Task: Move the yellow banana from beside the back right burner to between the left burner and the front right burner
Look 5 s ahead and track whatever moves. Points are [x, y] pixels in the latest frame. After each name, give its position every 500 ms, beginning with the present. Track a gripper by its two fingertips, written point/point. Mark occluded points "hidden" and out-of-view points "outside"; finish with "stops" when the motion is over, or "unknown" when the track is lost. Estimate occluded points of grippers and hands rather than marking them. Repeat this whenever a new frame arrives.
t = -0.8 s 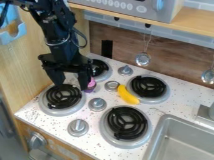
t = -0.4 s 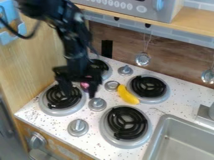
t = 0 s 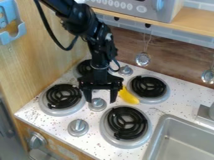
yellow toy banana: [127, 96] [127, 96] [127, 96] [130, 95] [135, 93] [132, 94] [117, 98] [94, 105] [87, 112] stops
black robot gripper: [89, 103]/[112, 103] [101, 103]/[121, 98] [112, 99]/[130, 91] [120, 97]/[136, 88] [126, 96]/[138, 89] [122, 97]/[133, 90] [105, 102]/[117, 94] [82, 109]/[94, 102] [74, 116]/[87, 108] [70, 118]/[85, 109] [64, 108]/[84, 102]

